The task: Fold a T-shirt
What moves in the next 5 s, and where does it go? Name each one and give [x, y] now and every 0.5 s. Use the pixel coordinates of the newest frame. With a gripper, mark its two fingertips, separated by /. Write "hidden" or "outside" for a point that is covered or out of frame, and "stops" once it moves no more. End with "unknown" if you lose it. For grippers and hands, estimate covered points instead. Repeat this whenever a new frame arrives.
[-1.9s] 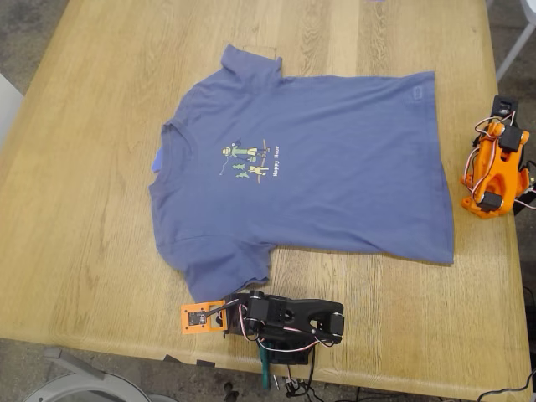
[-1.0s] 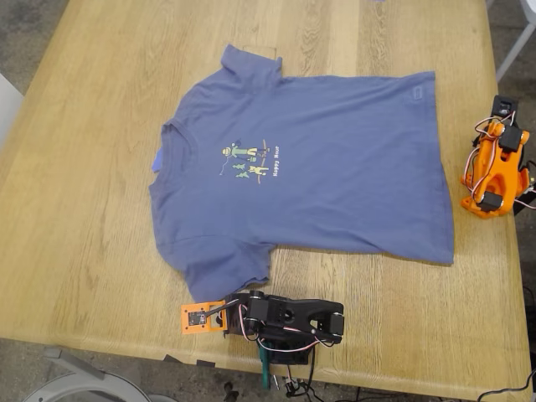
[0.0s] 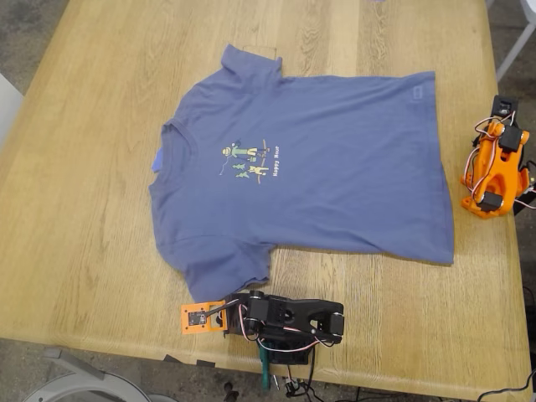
left gripper: [223, 322]/[228, 315] [224, 324]/[228, 316] [204, 306]/[214, 296] [196, 313]/[214, 289] [190, 315]/[217, 279] [194, 289]/[225, 252] [196, 261]/[232, 225] [186, 238]/[223, 205] [173, 220]/[209, 189] [162, 221]/[194, 189] [149, 228]/[178, 193]
right gripper: [487, 136]/[494, 137] [487, 136]/[494, 137] [477, 119]/[491, 119] [462, 100]/[488, 99] [448, 100]/[478, 91] [439, 121]/[455, 102] [423, 147]/[424, 122] [392, 166]/[390, 141] [353, 174]/[353, 151] [343, 188]/[343, 167] [342, 188]/[343, 168]

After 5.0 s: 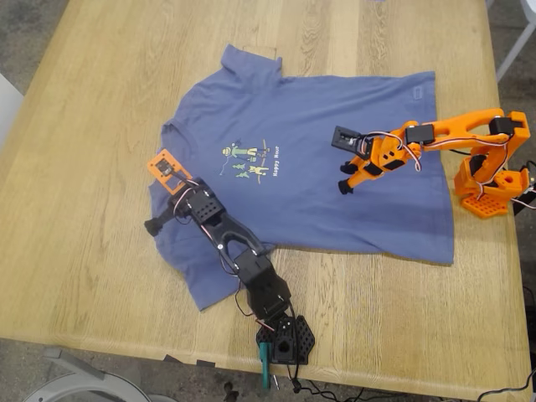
left gripper: [149, 228]/[178, 193] [148, 225]/[176, 191] [149, 226]/[176, 193] [152, 220]/[179, 188] [153, 221]/[181, 190] [158, 216]/[178, 193] [162, 211]/[174, 197] [166, 207]/[172, 199] [166, 207]/[172, 199] [167, 207]/[173, 199] [174, 203]/[180, 196]
right gripper: [342, 188]/[343, 168] [340, 194]/[341, 174] [338, 197]/[339, 177] [337, 199]/[338, 179] [337, 199]/[338, 181] [333, 196]/[336, 179] [330, 194]/[334, 176] [326, 194]/[331, 175] [321, 200]/[326, 182] [317, 207]/[322, 189] [317, 211]/[320, 195]

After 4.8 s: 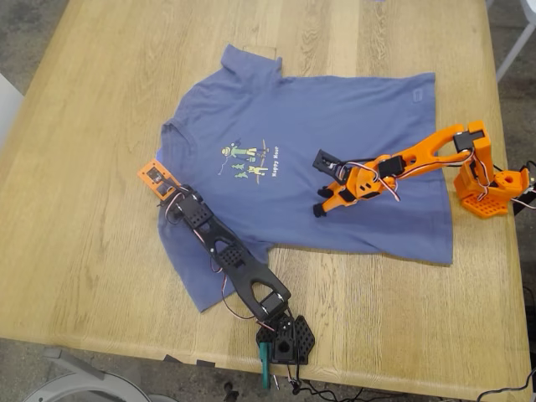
blue T-shirt: [297, 170] [300, 171] [303, 171] [309, 161] [315, 152] [324, 146] [332, 141] [339, 141] [341, 142] stops
left gripper: [168, 206]/[174, 199] [183, 198]/[189, 191] [199, 188]/[206, 182] [222, 171]/[230, 167] [245, 154]/[254, 152] [291, 151]/[299, 151] [334, 149]/[342, 151] [364, 151]/[373, 155] [384, 160]/[392, 165] [392, 170]/[399, 175] [398, 179]/[405, 184]
right gripper: [316, 211]/[320, 193] [319, 212]/[319, 200] [321, 207]/[319, 200] [322, 180]/[321, 174] [323, 153]/[323, 147] [345, 131]/[346, 125] [365, 112]/[367, 106] [380, 104]/[382, 98] [391, 102]/[393, 96] [400, 106]/[403, 100] [403, 107]/[406, 101]

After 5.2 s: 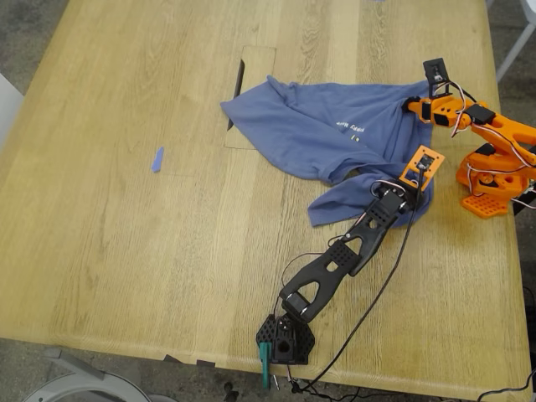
blue T-shirt: [346, 144] [346, 145] [347, 144] [347, 144] [347, 144] [347, 144] [346, 143] [346, 142] [344, 140] [344, 139] [339, 134]
left gripper: [400, 183]/[407, 188] [406, 190]/[412, 197] [407, 194]/[413, 201] [406, 195]/[412, 202] [405, 196]/[410, 203] [400, 190]/[405, 199] [399, 186]/[404, 195] [398, 184]/[403, 193] [392, 183]/[397, 192] [387, 180]/[392, 189] [377, 171]/[382, 180]

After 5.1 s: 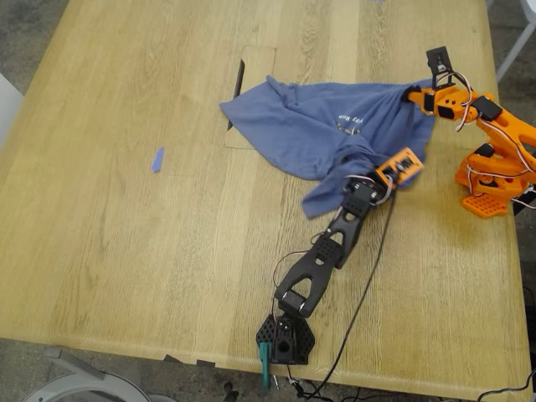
blue T-shirt: [338, 133] [319, 116] [321, 111] [320, 104] [350, 102] [375, 102] [384, 113] [396, 129] [405, 143] [421, 151] [430, 162]
left gripper: [374, 169]/[380, 178] [322, 133]/[331, 140] [315, 106]/[328, 114] [317, 73]/[334, 82] [337, 58]/[357, 71] [352, 60]/[375, 77] [373, 72]/[396, 94] [390, 85]/[412, 110] [397, 102]/[416, 130] [414, 125]/[431, 157] [435, 148]/[447, 180]
right gripper: [403, 97]/[406, 90] [394, 83]/[399, 75] [382, 60]/[387, 52] [375, 34]/[381, 24] [393, 13]/[400, 4] [426, 2]/[433, 0] [446, 4]/[449, 0] [448, 25]/[449, 14] [453, 42]/[453, 26] [468, 52]/[466, 36] [469, 68]/[464, 53]

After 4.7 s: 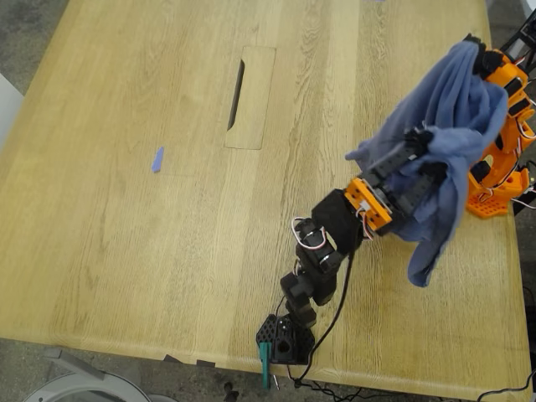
blue T-shirt: [430, 153] [430, 168] [422, 184] [402, 199] [385, 212] [375, 220] [365, 228] [356, 235] [352, 235] [348, 231] [343, 228]
left gripper: [425, 135]/[441, 168] [441, 156]/[452, 188] [433, 171]/[444, 198] [395, 181]/[409, 203] [370, 195]/[385, 214] [356, 205]/[370, 222] [342, 215]/[356, 230] [330, 227]/[344, 240] [320, 226]/[335, 237] [312, 216]/[327, 224] [297, 200]/[312, 205]
right gripper: [475, 57]/[472, 41] [465, 75]/[458, 61] [452, 95]/[444, 83] [436, 118]/[428, 107] [423, 135]/[417, 126] [411, 144]/[405, 134] [399, 152]/[394, 143] [387, 154]/[383, 145] [370, 146]/[367, 138] [349, 137]/[348, 128] [338, 135]/[337, 126]

